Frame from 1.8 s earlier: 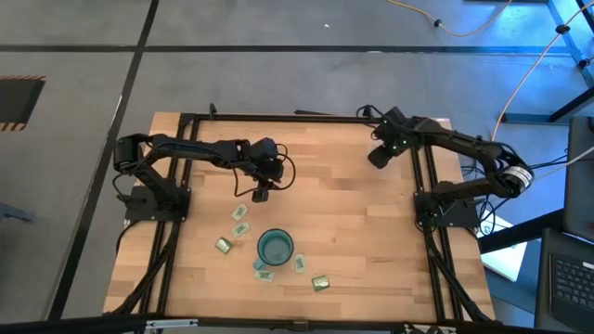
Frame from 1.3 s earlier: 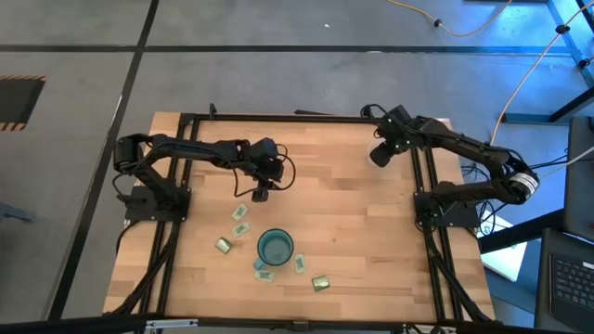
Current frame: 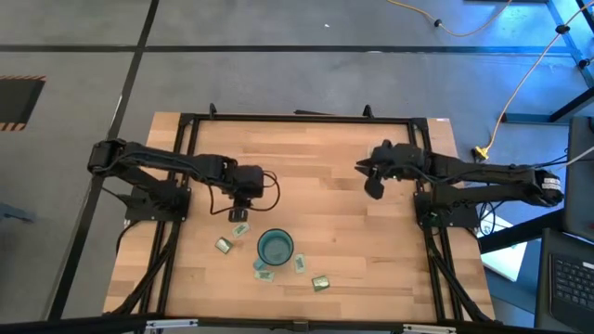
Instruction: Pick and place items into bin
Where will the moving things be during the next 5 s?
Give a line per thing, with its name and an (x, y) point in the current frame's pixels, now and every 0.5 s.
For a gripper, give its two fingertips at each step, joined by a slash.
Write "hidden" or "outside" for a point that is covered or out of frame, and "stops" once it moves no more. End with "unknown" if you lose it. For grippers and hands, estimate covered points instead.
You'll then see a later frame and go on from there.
robot's left gripper: (253, 199)/(252, 205) (247, 211)/(246, 217) (237, 212)/(236, 218) (232, 213)/(232, 217) (236, 210)/(236, 217) (236, 211)/(236, 216) (235, 215)/(235, 217) (234, 216)/(234, 216) (235, 214)/(235, 214) (243, 203)/(243, 203) (283, 180)/(283, 180)

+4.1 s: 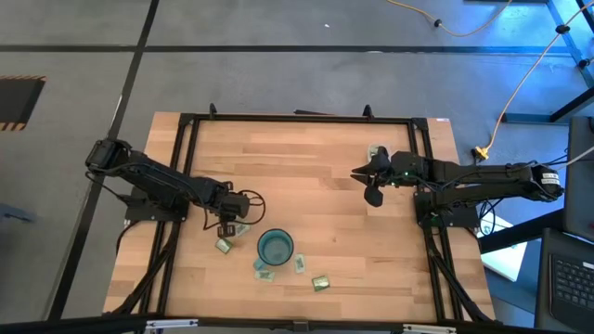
small green packet: hidden hidden hidden (303, 164) (307, 162) (304, 158) (304, 157) (303, 156) hidden hidden (373, 151)
robot's left gripper: (235, 214)/(235, 214) (249, 197)/(249, 197) (287, 175)/(287, 175) (303, 167)/(303, 168) (306, 164)/(306, 164) (304, 160)/(304, 160) (303, 159)/(303, 159) (303, 160)/(303, 162) (289, 181)/(289, 188) (272, 194)/(272, 200) (265, 199)/(265, 204)
robot's right gripper: (351, 176)/(352, 172) (349, 174)/(350, 169) (342, 168)/(344, 164) (327, 163)/(328, 158) (323, 173)/(325, 158) (305, 163)/(309, 151) (301, 161)/(304, 153) (302, 157)/(303, 156) (344, 146)/(344, 146) (376, 149)/(376, 149) (373, 153)/(373, 153)

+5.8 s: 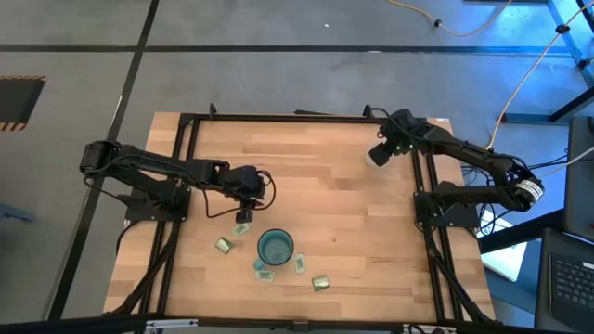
small green packet: (240, 229) (240, 229) hidden hidden hidden (276, 179) (302, 162) (306, 158) (308, 157) (321, 156) (366, 147)
robot's left gripper: (264, 199)/(264, 204) (246, 215)/(246, 220) (245, 221)/(244, 227) (243, 226)/(243, 229) (242, 227)/(242, 227) (275, 175)/(275, 175) (301, 158)/(301, 158) (304, 152)/(304, 152) (306, 155)/(306, 155) (298, 149)/(301, 154) (278, 179)/(278, 185)
robot's right gripper: (376, 150)/(382, 146) (369, 151)/(376, 146) (357, 155)/(363, 149) (357, 155)/(363, 148) (356, 156)/(362, 149) (334, 163)/(336, 153) (317, 168)/(319, 156) (307, 169)/(310, 158) (307, 164)/(308, 159) (314, 163)/(314, 163) (375, 151)/(375, 151)

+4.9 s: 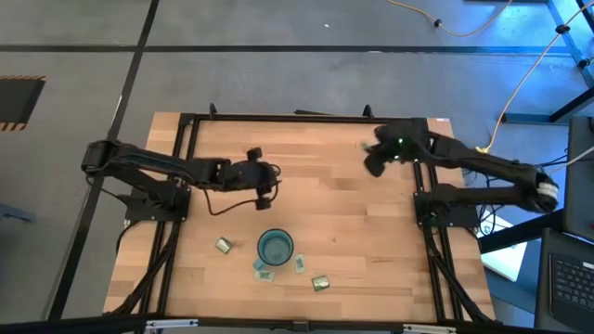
robot's left gripper: (280, 173)/(281, 179) (274, 185)/(274, 191) (270, 191)/(271, 195) (270, 191)/(271, 195) (269, 191)/(270, 195) (248, 212)/(248, 216) (227, 233)/(226, 239) (224, 234)/(223, 240) (222, 237)/(221, 241) (222, 241)/(222, 241) (233, 214)/(233, 214)
robot's right gripper: (365, 151)/(365, 151) (376, 157)/(376, 157) (381, 155)/(381, 155) (382, 156)/(385, 154) (380, 147)/(385, 144) (377, 144)/(382, 140) (372, 144)/(377, 140) stops

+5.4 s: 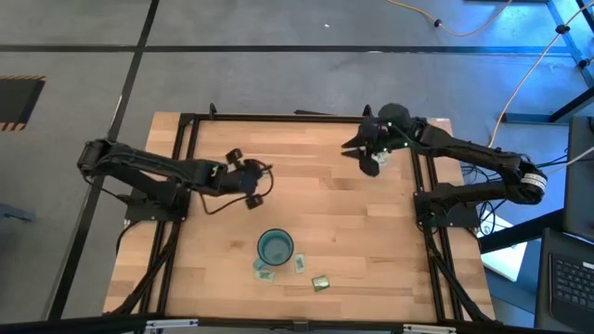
small green packet: hidden hidden (312, 164) (313, 162) (314, 161) (314, 161) (337, 153) (360, 146) (375, 146) (376, 150) (375, 153)
robot's left gripper: (261, 174)/(261, 175) (301, 162)/(301, 162) (308, 163)/(308, 163) (309, 161)/(309, 161) (308, 158)/(308, 158) (309, 159)/(309, 159) (300, 151)/(303, 156) (280, 170)/(281, 176) (276, 176)/(277, 182) stops
robot's right gripper: (342, 154)/(342, 148) (325, 169)/(325, 161) (322, 167)/(322, 159) (321, 165)/(322, 159) (321, 165)/(321, 164) (321, 164)/(321, 163) (323, 166)/(323, 165) (364, 150)/(364, 150) (381, 151)/(381, 151) (380, 157)/(380, 157) (383, 153)/(385, 152)

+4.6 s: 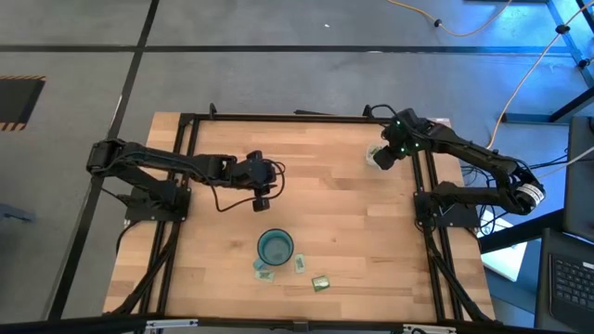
robot's left gripper: (276, 180)/(277, 185) (275, 180)/(276, 185) (267, 191)/(267, 196) (257, 222)/(256, 228) (267, 250)/(265, 257) (273, 281)/(270, 287) (268, 287)/(266, 292) (262, 287)/(261, 288) (267, 273)/(267, 273) (268, 278)/(268, 278) (262, 293)/(262, 293)
robot's right gripper: (380, 156)/(380, 156) (383, 153)/(386, 151) (374, 142)/(379, 138) (354, 151)/(357, 146) (349, 156)/(351, 151) (351, 158)/(354, 153) stops

